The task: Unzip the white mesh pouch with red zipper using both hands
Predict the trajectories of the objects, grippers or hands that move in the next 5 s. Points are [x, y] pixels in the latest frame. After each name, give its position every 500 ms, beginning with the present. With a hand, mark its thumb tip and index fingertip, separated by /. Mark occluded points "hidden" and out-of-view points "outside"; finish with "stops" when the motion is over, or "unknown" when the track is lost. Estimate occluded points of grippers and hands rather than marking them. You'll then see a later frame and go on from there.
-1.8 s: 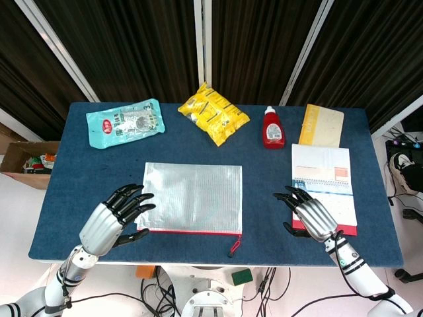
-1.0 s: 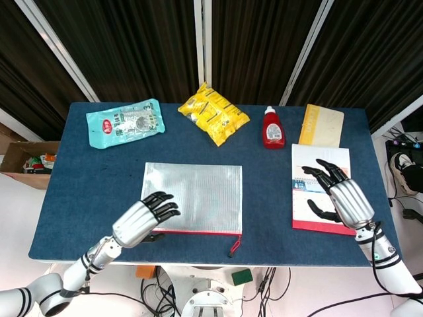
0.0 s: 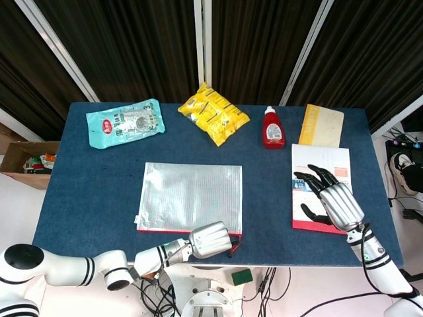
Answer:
white mesh pouch with red zipper: [192, 198] [192, 198] [192, 198] [192, 198] [192, 198] [191, 199] [191, 199] [189, 197] [186, 195] [183, 194] [181, 193]
left robot hand: [231, 250]/[239, 242] [239, 249]/[247, 245] [238, 249]/[244, 244] [239, 250]/[245, 248] [237, 248]/[241, 246] [235, 248]/[240, 244] [233, 246]/[238, 241] [223, 232]/[227, 226] [216, 221]/[219, 215] [209, 212]/[211, 206] [202, 209]/[205, 203]
right robot hand: [302, 204]/[294, 173] [304, 205]/[297, 173] [304, 204]/[297, 173] [304, 205]/[297, 174] [303, 205]/[295, 174] [302, 206]/[294, 175] [303, 206]/[295, 175] [288, 211]/[276, 190] [253, 212]/[241, 192] [223, 213]/[211, 194] [212, 212]/[205, 192]

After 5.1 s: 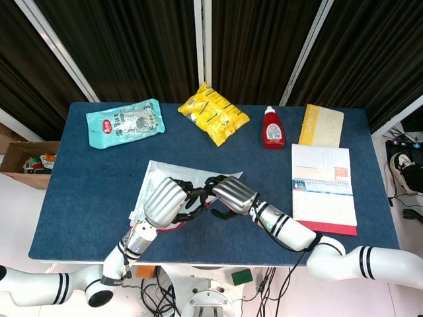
white mesh pouch with red zipper: [180, 193] [180, 193] [180, 193] [181, 191] [186, 185] [190, 181] [198, 176] [206, 174] [206, 175] [209, 183] [215, 197]
left robot hand: [202, 209]/[204, 202] [201, 209]/[202, 202] [199, 209]/[200, 202] [193, 207]/[193, 201] [187, 206]/[187, 201] [185, 206]/[184, 201] [178, 207]/[178, 203] [152, 206]/[153, 201] [136, 207]/[136, 202] [131, 207]/[131, 182] [116, 203]/[110, 174]
right robot hand: [211, 211]/[204, 192] [209, 209]/[202, 192] [206, 209]/[201, 194] [206, 203]/[203, 195] [205, 195]/[203, 189] [206, 190]/[204, 184] [211, 185]/[209, 180] [220, 183]/[219, 177] [226, 182]/[225, 176] [227, 197]/[225, 191] [262, 232]/[241, 193]

